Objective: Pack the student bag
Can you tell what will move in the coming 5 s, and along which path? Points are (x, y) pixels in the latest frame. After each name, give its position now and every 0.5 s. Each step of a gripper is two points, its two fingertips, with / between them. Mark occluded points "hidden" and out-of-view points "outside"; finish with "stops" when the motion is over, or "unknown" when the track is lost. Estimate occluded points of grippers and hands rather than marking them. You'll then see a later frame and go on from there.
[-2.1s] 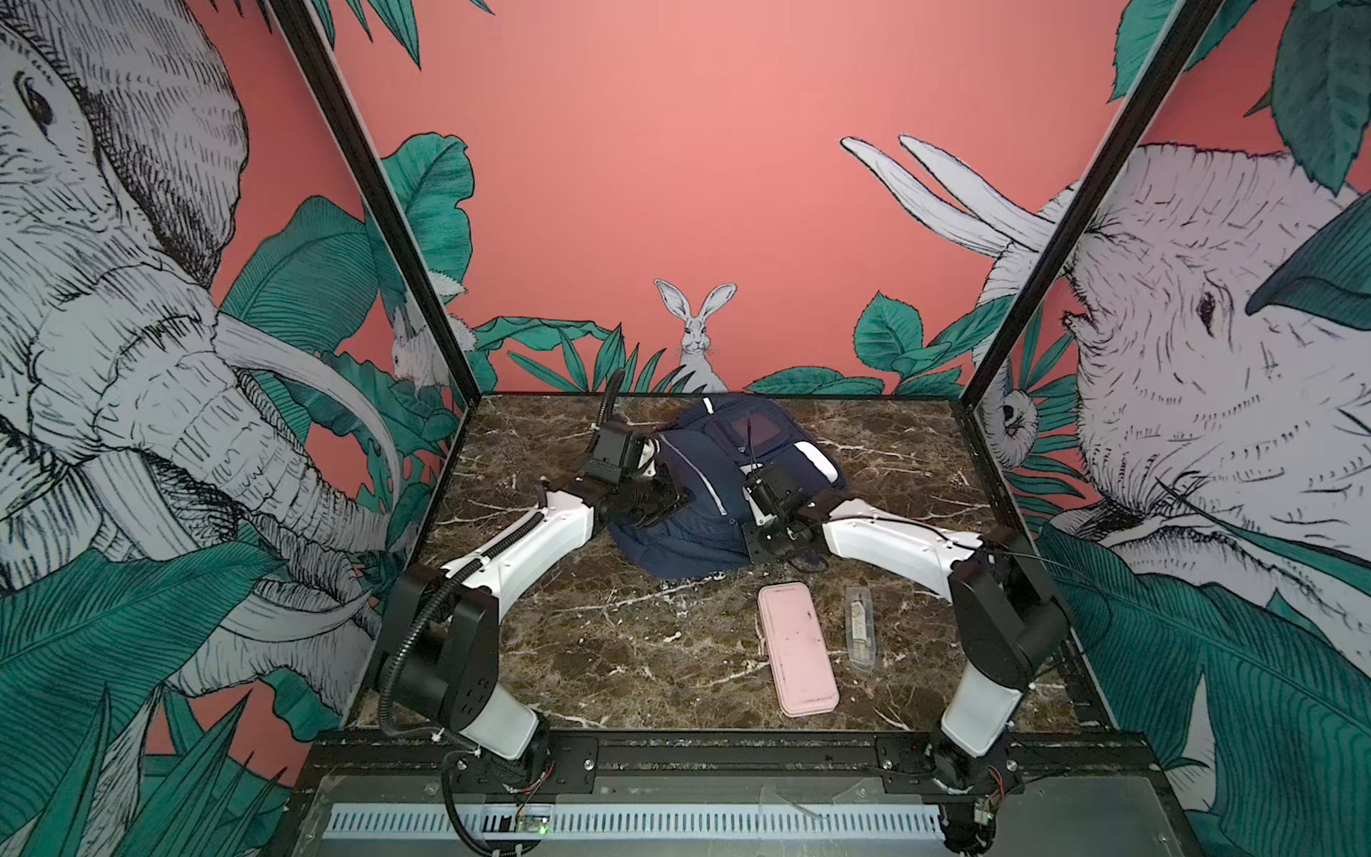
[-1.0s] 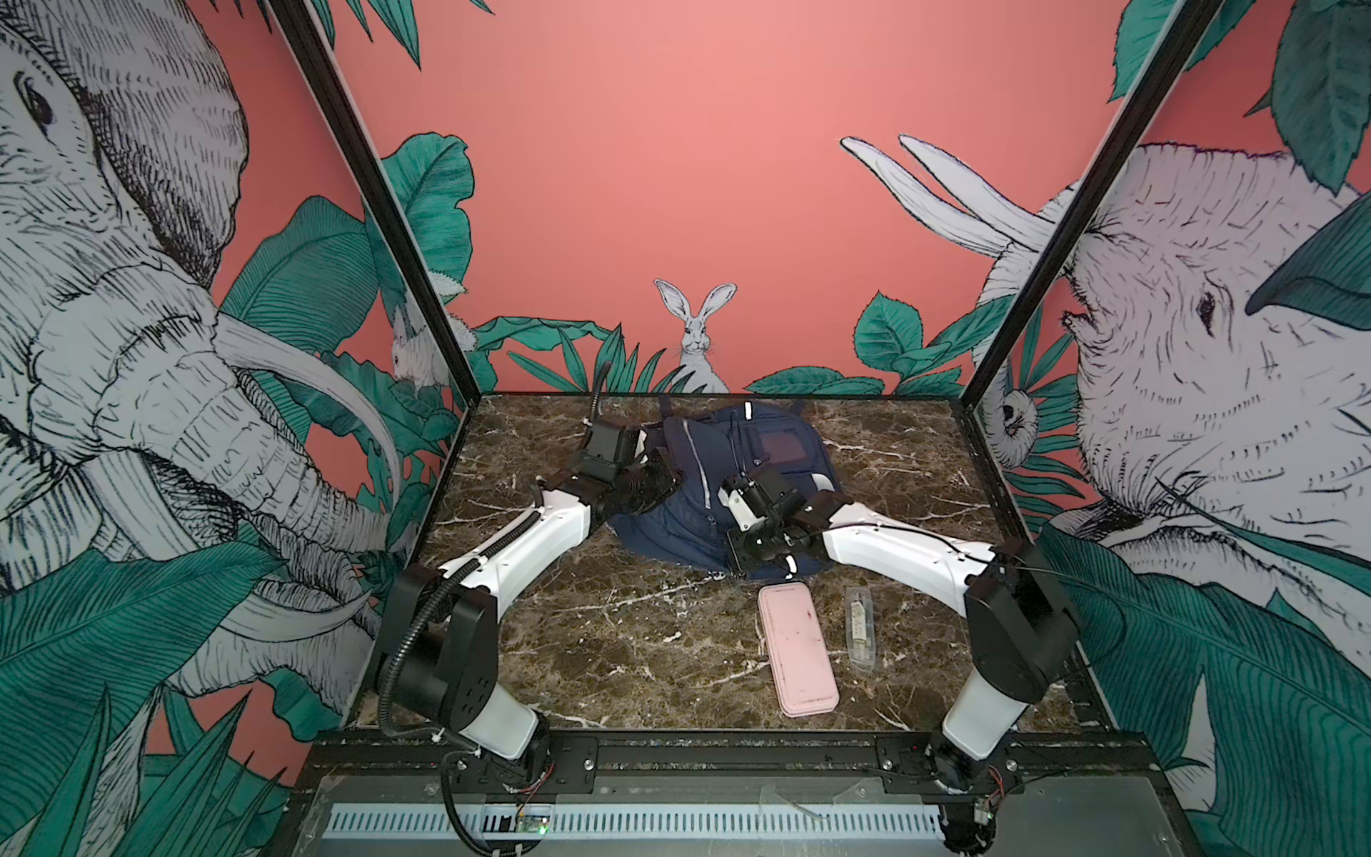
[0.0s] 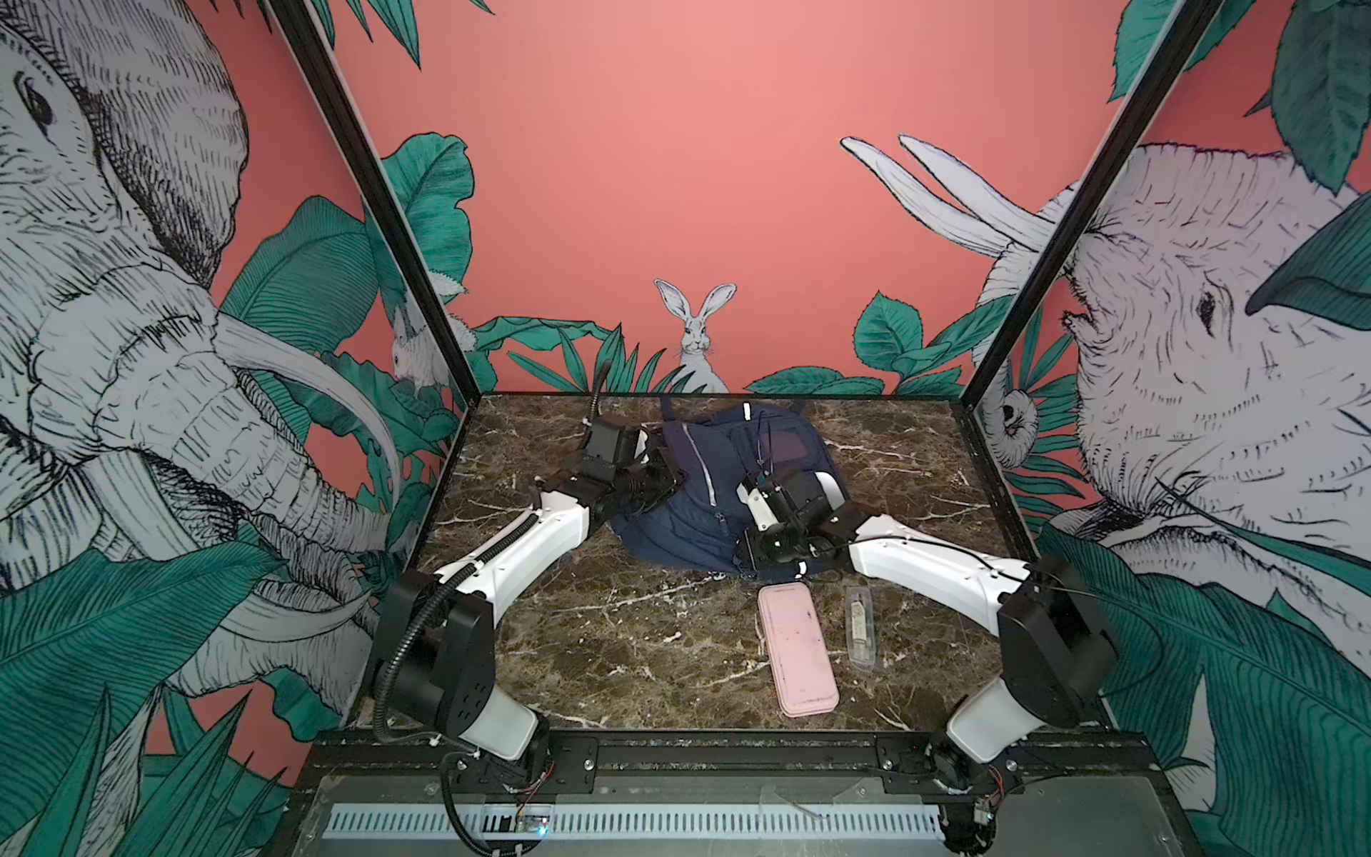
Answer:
right gripper: (748, 563)/(754, 570) (738, 562)/(745, 568) (747, 557)/(753, 563) (767, 525)/(772, 531) (775, 522)/(779, 528) (760, 535)/(764, 541) (756, 541)/(760, 548) (743, 542)/(748, 548) (711, 539)/(718, 546) (706, 536)/(712, 543) (746, 534)/(752, 541)

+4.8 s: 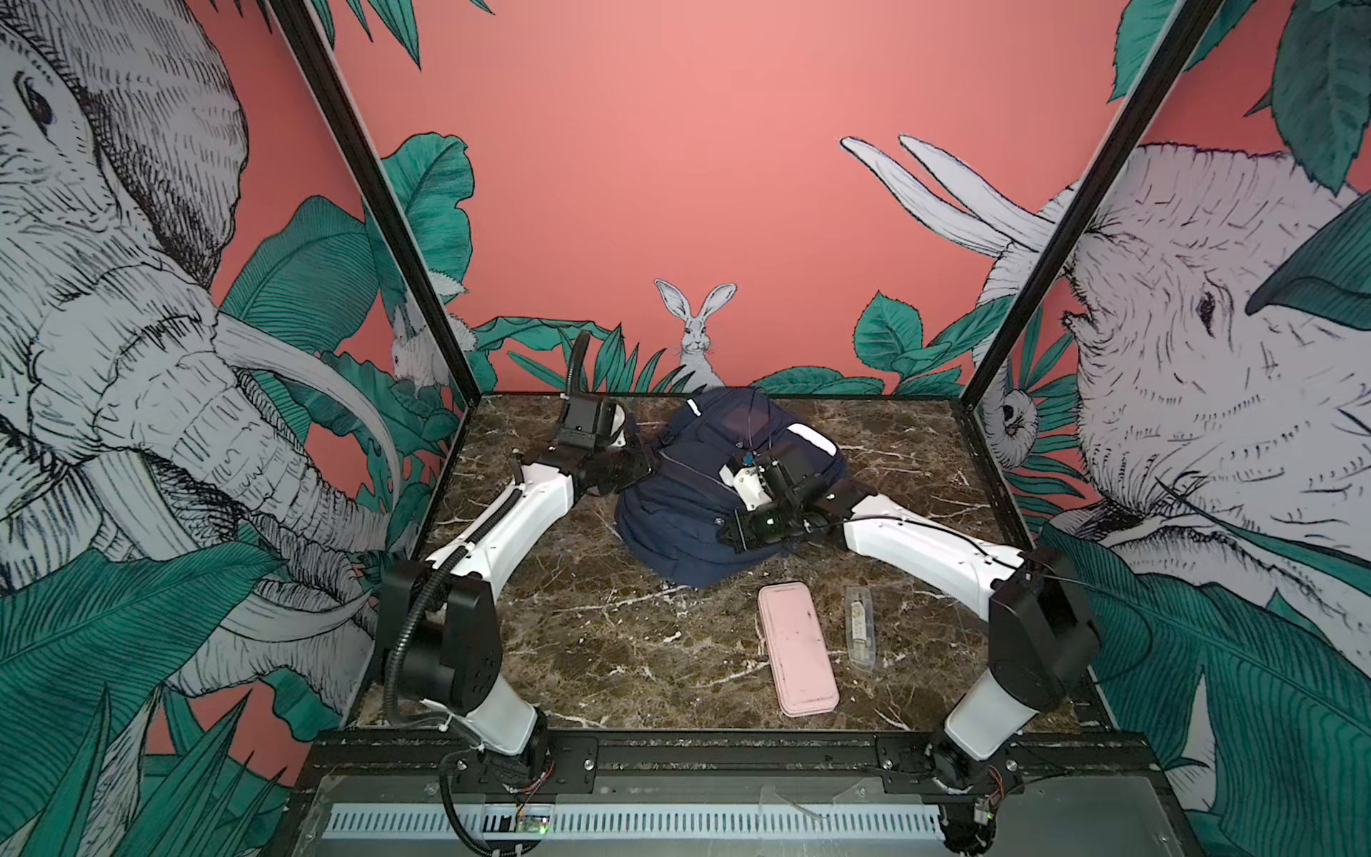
navy blue backpack: (726, 484) (741, 480) (744, 480) (743, 482) (737, 487) (715, 489) (687, 489) (690, 486) (700, 481) (717, 475) (726, 473)
left gripper: (655, 465)/(658, 456) (681, 467)/(683, 458) (689, 470)/(691, 461) (686, 474)/(689, 465) (672, 477)/(674, 468) (653, 487)/(653, 478) (635, 502)/(632, 494) (646, 499)/(643, 492) (653, 495)/(651, 488) (666, 486)/(667, 477) (687, 476)/(689, 467)
right gripper: (726, 538)/(733, 544) (775, 529)/(782, 536) (778, 532)/(785, 538) (775, 541)/(781, 548) (744, 552)/(750, 558) (692, 546)/(698, 553) (667, 540)/(673, 546) (669, 540)/(676, 546) (693, 537)/(699, 544) (736, 537)/(743, 543) (748, 543)/(755, 549)

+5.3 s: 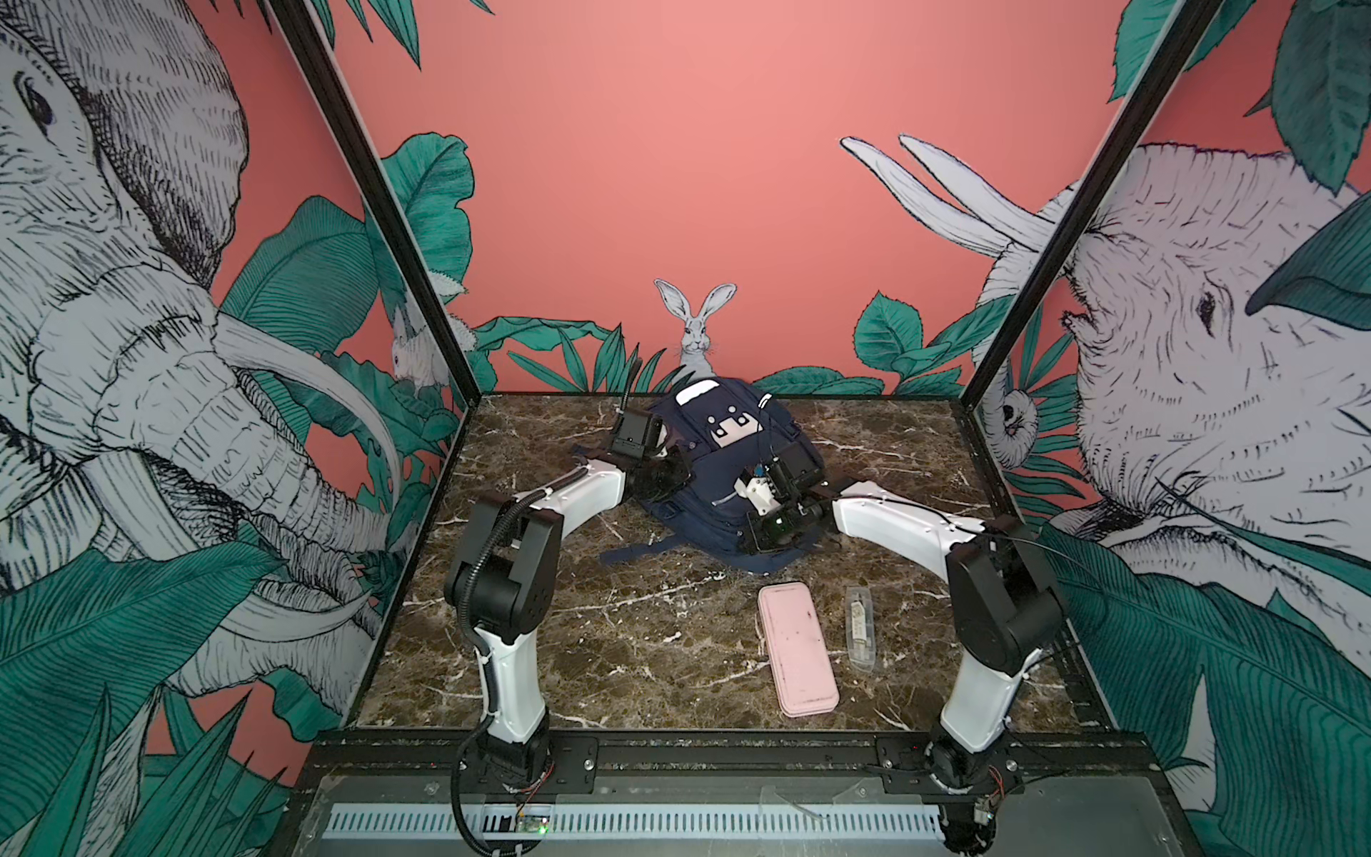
navy blue backpack: (726, 473) (728, 473) (702, 468) (686, 466) stops
left gripper: (690, 476)/(692, 467) (692, 484)/(694, 476) (689, 494)/(690, 485) (690, 498)/(690, 490) (672, 500)/(674, 488) (648, 509)/(654, 493) (671, 518)/(677, 503) (694, 527)/(700, 514) (733, 582)/(745, 567) (762, 636)/(775, 624) (760, 645)/(773, 635)
right gripper: (743, 544)/(750, 551) (709, 529)/(716, 536) (713, 523)/(720, 529) (705, 518)/(712, 525) (687, 515)/(694, 521) (693, 518)/(700, 525) (716, 539)/(725, 548) (739, 559)/(750, 570) (771, 605)/(784, 621) (787, 632)/(799, 648) (781, 637)/(791, 652)

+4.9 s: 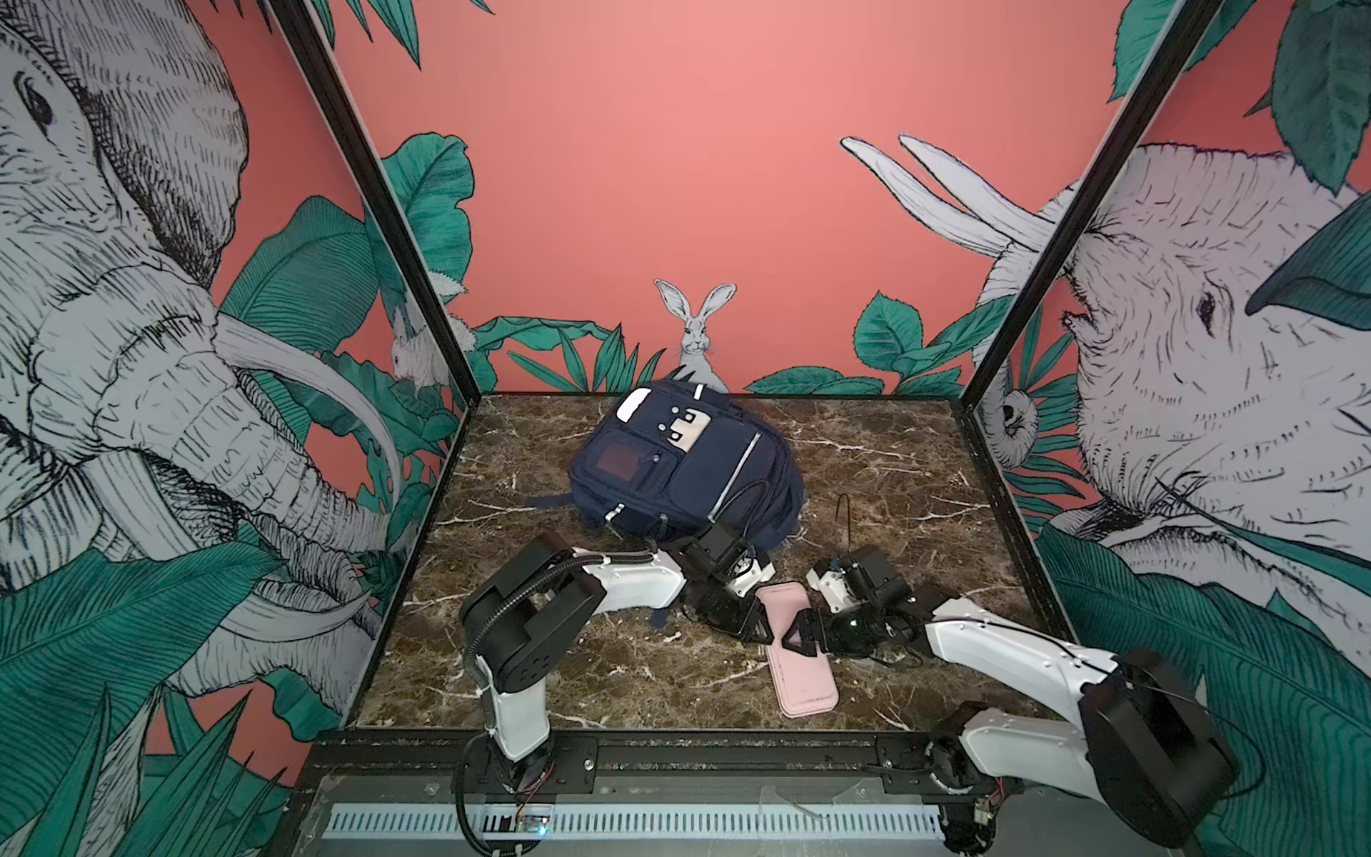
pink pencil case: (797, 647) (791, 647) (789, 644) (791, 640) (794, 617) (806, 574) (808, 561) (809, 542) (808, 515) (760, 481) hidden
left gripper: (760, 645)/(773, 634) (758, 647)/(769, 636) (752, 642)/(765, 631) (745, 626)/(759, 614) (737, 572)/(754, 555) (747, 531)/(761, 514) (754, 527)/(765, 516) (752, 513)/(760, 505) (736, 484)/(744, 477) (730, 476)/(738, 470) (724, 472)/(733, 465)
right gripper: (782, 638)/(793, 653) (775, 632)/(786, 647) (773, 635)/(783, 648) (776, 637)/(784, 648) (781, 613)/(787, 623) (795, 569)/(799, 578) (798, 556)/(802, 565) (799, 537)/(803, 546) (799, 509)/(803, 518) (762, 481)/(765, 489) (726, 467)/(728, 476)

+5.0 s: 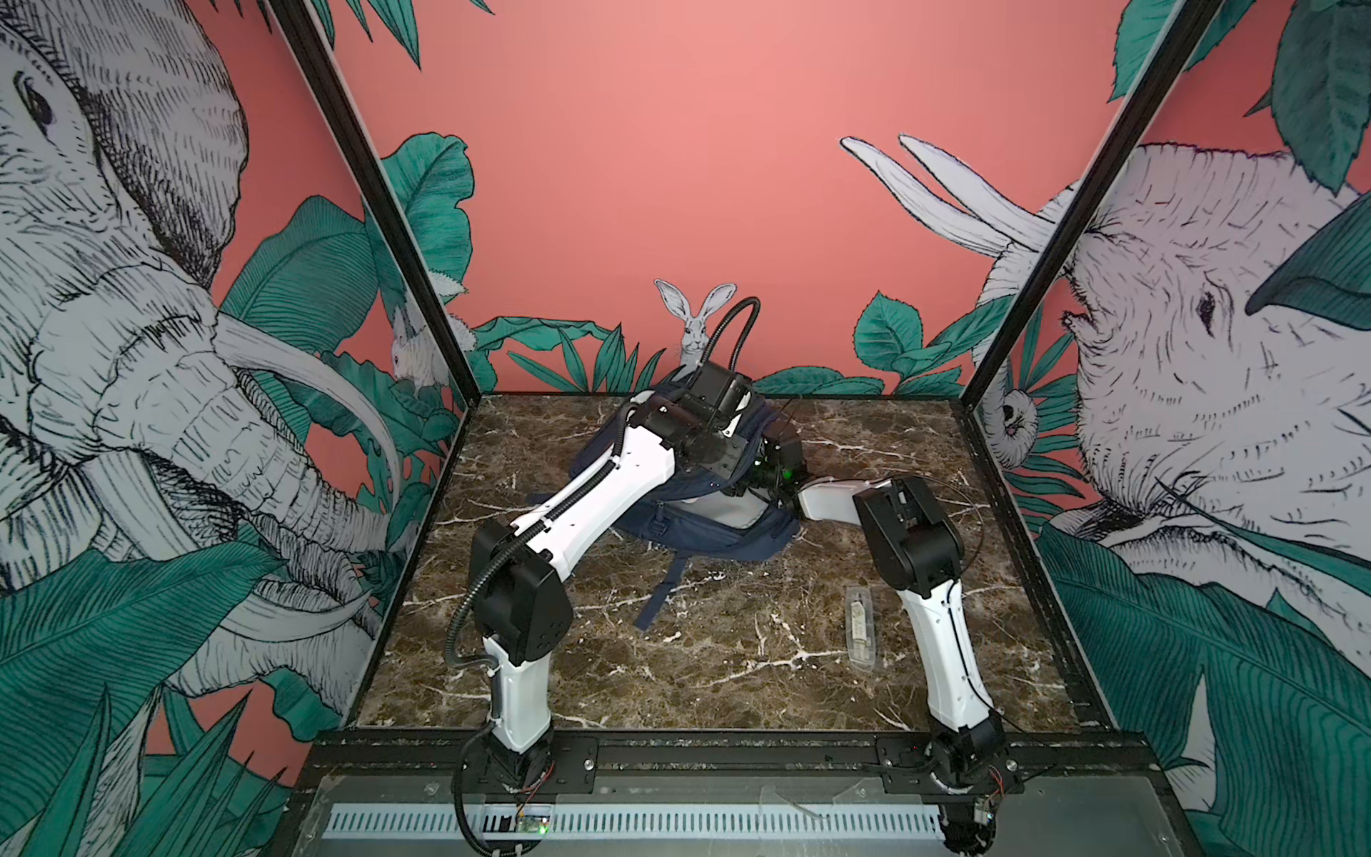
left gripper: (724, 471)/(733, 465) (722, 469)/(730, 463) (721, 469)/(729, 463) (724, 467)/(733, 461) (730, 464)/(738, 457) (681, 478)/(688, 469) (660, 488)/(666, 479) (654, 497)/(660, 488) (663, 506)/(670, 497) (722, 516)/(729, 507) (754, 507)/(760, 498)
right gripper: (724, 467)/(726, 476) (739, 470)/(743, 485) (737, 473)/(742, 488) (747, 481)/(752, 496) (764, 497)/(769, 509) (731, 521)/(735, 531) (718, 534)/(722, 542) (715, 541)/(720, 548) (719, 544)/(723, 551) (744, 536)/(748, 545) (750, 545)/(756, 556)

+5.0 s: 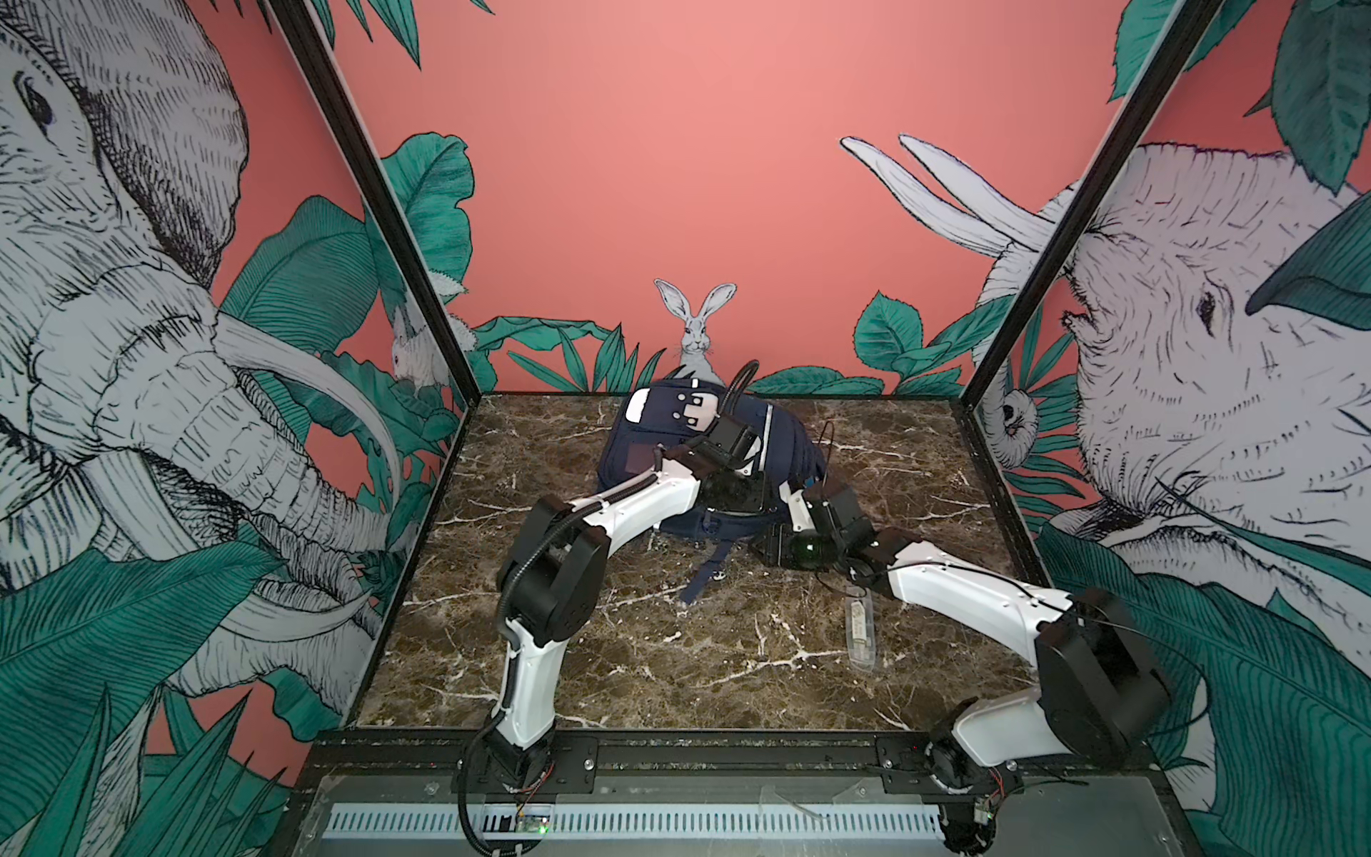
left gripper: (758, 506)/(765, 497) (686, 521)/(693, 509) (663, 530)/(671, 517) (674, 538)/(683, 525) (683, 547)/(691, 534) (690, 553)/(698, 540) (686, 553)/(695, 540) (679, 539)/(687, 526) (677, 527)/(684, 516) stops
right gripper: (752, 546)/(758, 557) (721, 523)/(728, 534) (712, 515)/(719, 525) (716, 519)/(725, 527) (715, 519)/(724, 528) (711, 516)/(720, 525) (715, 520)/(723, 528) (717, 529)/(724, 538) (714, 540)/(721, 548) stops

